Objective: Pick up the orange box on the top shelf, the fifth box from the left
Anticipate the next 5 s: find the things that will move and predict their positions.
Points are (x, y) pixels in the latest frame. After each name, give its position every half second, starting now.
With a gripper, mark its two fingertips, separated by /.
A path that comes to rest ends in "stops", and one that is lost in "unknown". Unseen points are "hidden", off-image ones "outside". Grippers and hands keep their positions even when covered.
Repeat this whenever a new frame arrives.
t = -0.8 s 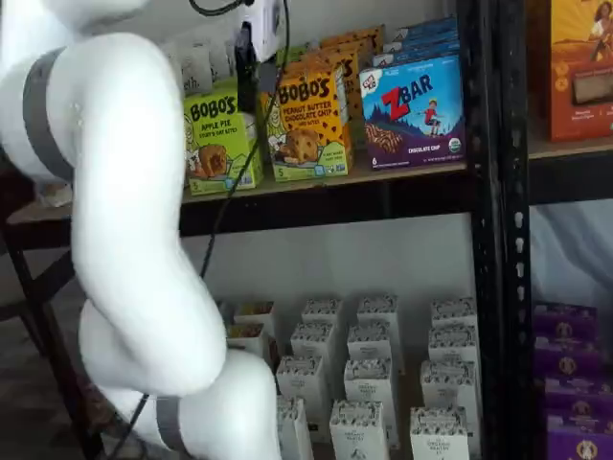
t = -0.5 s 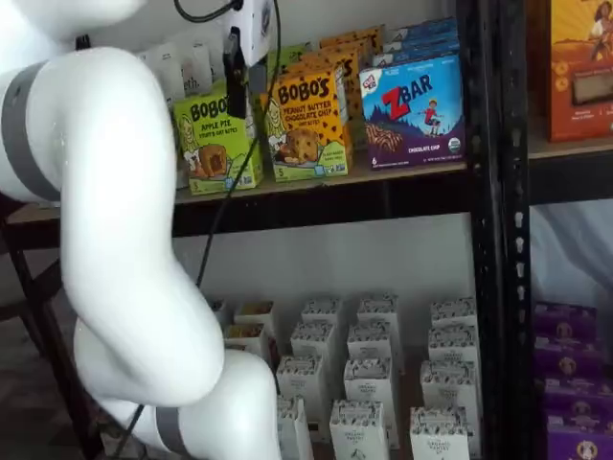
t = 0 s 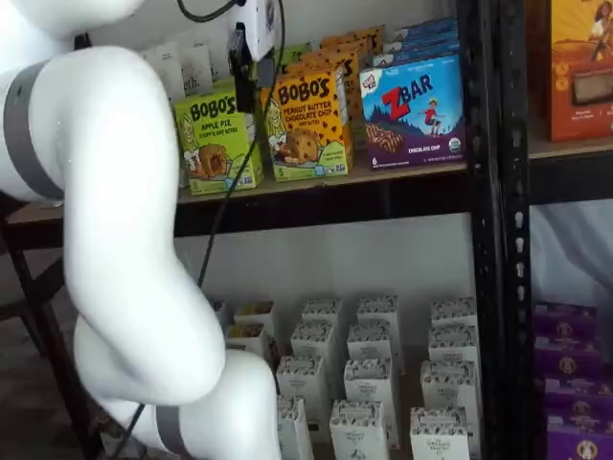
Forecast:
gripper: (249, 108)/(267, 86) (262, 88)/(279, 68) (265, 84)/(281, 61) (272, 87)/(287, 60) (281, 90)/(294, 61) (287, 88)/(299, 64) (287, 95)/(300, 72) (287, 101)/(299, 79) (287, 112)/(299, 91) (288, 115)/(299, 96) (288, 113)/(297, 98)

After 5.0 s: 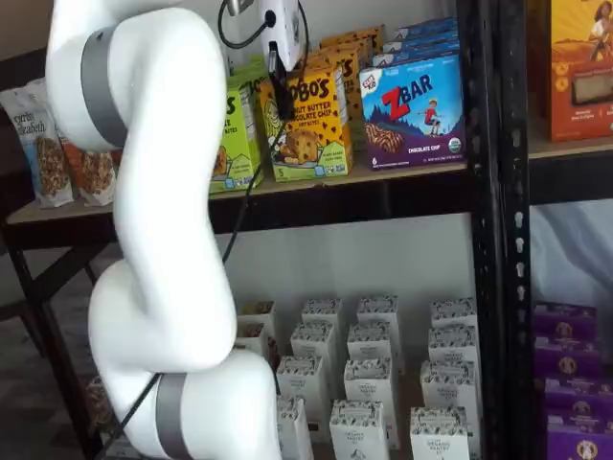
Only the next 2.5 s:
orange Bobo's peanut butter box: (307, 124) (307, 124) (306, 124) (305, 124) (300, 121) (288, 118)
gripper: (288, 113)/(297, 98) (288, 114)/(297, 98) (289, 112)/(297, 99) (289, 112)/(295, 101) (285, 107)/(291, 96) (271, 102)/(279, 91)

